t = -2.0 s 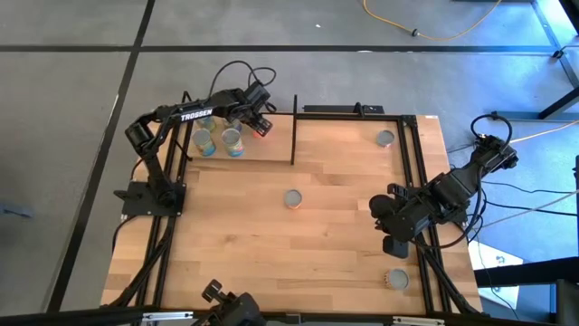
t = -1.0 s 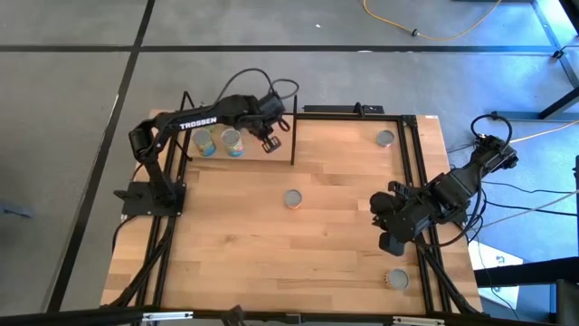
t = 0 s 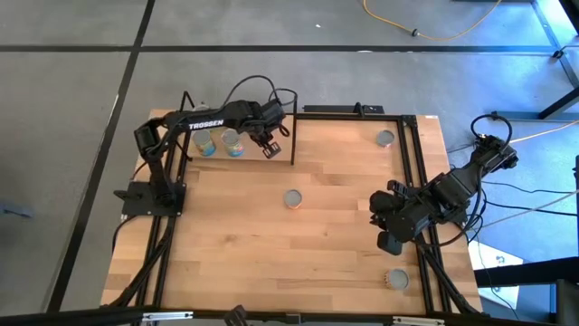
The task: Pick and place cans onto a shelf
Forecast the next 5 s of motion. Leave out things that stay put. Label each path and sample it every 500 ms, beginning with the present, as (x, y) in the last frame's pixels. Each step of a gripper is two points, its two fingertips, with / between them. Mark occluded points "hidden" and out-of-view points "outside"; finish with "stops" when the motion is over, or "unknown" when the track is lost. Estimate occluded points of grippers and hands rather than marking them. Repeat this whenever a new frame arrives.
robot's left gripper: (267, 140)/(267, 140) (263, 133)/(263, 133) (260, 129)/(260, 129) (276, 134)/(276, 134) (288, 163)/(288, 163) (285, 209)/(285, 209) (278, 234)/(278, 234) (274, 241)/(274, 241) (274, 243)/(274, 243) (270, 250)/(270, 250) (273, 243)/(273, 243)
robot's right gripper: (371, 223)/(372, 219) (371, 223)/(372, 219) (371, 223)/(372, 219) (372, 222)/(373, 218) (387, 226)/(387, 222) (416, 255)/(413, 251) (416, 258)/(414, 254) (414, 274)/(410, 267) (401, 278)/(397, 270) (402, 277)/(398, 269) (409, 269)/(405, 261)

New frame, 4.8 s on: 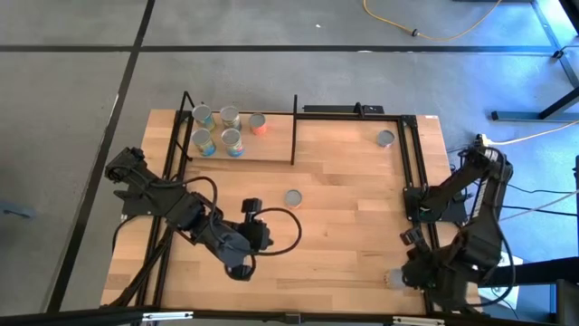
orange patterned can: (396, 279) (396, 279) (396, 279) (396, 279) (396, 279) (396, 279) (394, 277) (380, 271) (350, 249) (321, 241) (309, 247)
robot's right gripper: (411, 271)/(407, 264) (411, 277)/(407, 270) (403, 280)/(400, 273) (398, 269)/(396, 262) (396, 272)/(395, 265) (395, 269)/(395, 263) (393, 266)/(393, 265) (380, 264)/(380, 263) (352, 243)/(352, 242) (323, 233)/(323, 232) (310, 237)/(310, 236)

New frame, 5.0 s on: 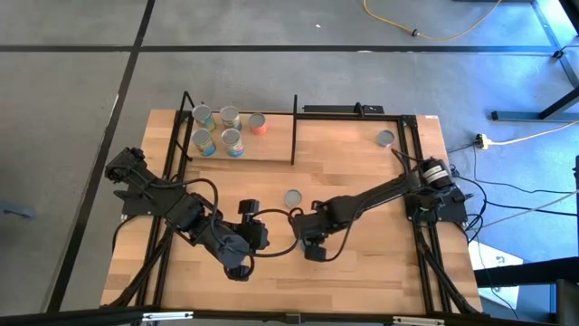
robot's left gripper: (269, 244)/(269, 244) (269, 244)/(269, 244) (269, 244)/(269, 244) (269, 243)/(269, 244) (282, 241)/(281, 246) (300, 255)/(298, 259) (304, 262)/(302, 266) (309, 264)/(307, 268) (310, 259)/(308, 263) stops
robot's right gripper: (310, 237)/(310, 236) (312, 241)/(313, 237) (317, 247)/(316, 243) (341, 252)/(339, 247) (373, 250)/(371, 245) (397, 237)/(395, 231) stops

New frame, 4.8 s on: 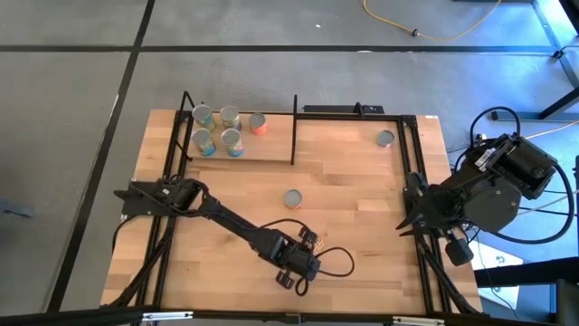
orange patterned can: (312, 247) (313, 247) (313, 246) (315, 246) (318, 249) (322, 253) (323, 252) (322, 251) (323, 245) (326, 239) (326, 234)
robot's left gripper: (309, 259)/(307, 262) (311, 255)/(309, 258) (308, 247)/(307, 250) (305, 254)/(303, 257) (312, 255)/(311, 258) (314, 254)/(313, 258) (316, 256)/(315, 259) (314, 253)/(313, 257) (319, 247)/(318, 251) (321, 236)/(320, 240) (321, 237)/(320, 240)
robot's right gripper: (400, 236)/(397, 230) (398, 233)/(396, 228) (378, 226)/(378, 221) (358, 231)/(358, 227) (340, 240)/(340, 237) (335, 246)/(335, 242) (335, 250)/(334, 246) (334, 250)/(334, 247) (332, 247)/(332, 244) (331, 248)/(331, 244) (331, 238)/(331, 235)

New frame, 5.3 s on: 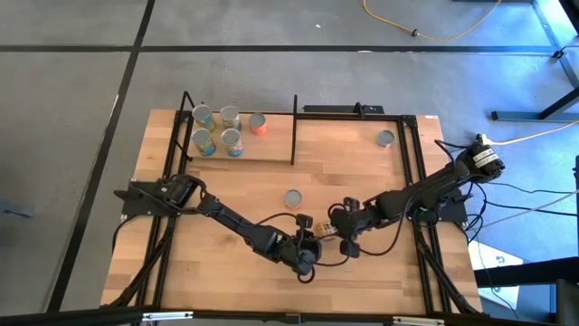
orange patterned can: (325, 231) (323, 232) (320, 234) (317, 235) stops
robot's left gripper: (320, 238)/(320, 241) (319, 241)/(319, 244) (322, 244)/(322, 248) (320, 240)/(321, 244) (310, 243)/(311, 247) (295, 232)/(296, 235) (297, 225)/(297, 228) (307, 216)/(306, 219) (308, 217)/(308, 220) (304, 220)/(303, 223) (307, 224)/(306, 227)
robot's right gripper: (335, 234)/(335, 230) (334, 229)/(334, 225) (324, 213)/(324, 209) (323, 212)/(322, 209) (328, 223)/(327, 220) (331, 238)/(330, 234) (335, 246)/(334, 242) (330, 244)/(329, 240) (325, 241)/(325, 237) stops

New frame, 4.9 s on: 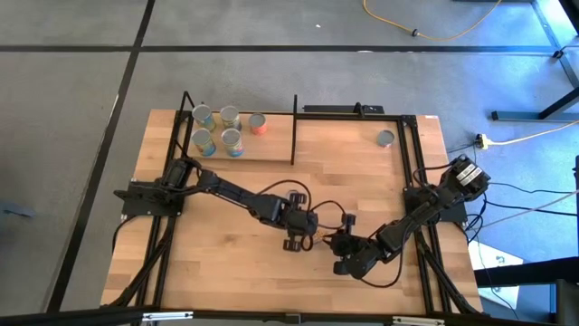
orange patterned can: (313, 236) (315, 240) (315, 241) (314, 239) (313, 235) (303, 224) (294, 206) (318, 203) (332, 213) (333, 225) (336, 230)
robot's left gripper: (306, 223)/(306, 226) (310, 226)/(309, 230) (309, 228)/(308, 231) (307, 227)/(307, 231) (304, 209)/(303, 213) (288, 198)/(288, 202) (265, 201)/(266, 205) (256, 191)/(258, 194) stops
robot's right gripper: (323, 240)/(324, 237) (320, 240)/(321, 237) (319, 237)/(319, 236) (318, 238)/(318, 238) (319, 232)/(319, 231) (314, 220)/(315, 219) (299, 200)/(299, 199) (334, 198)/(334, 198) (343, 211)/(343, 211) (339, 223)/(339, 222) (340, 226)/(339, 223)

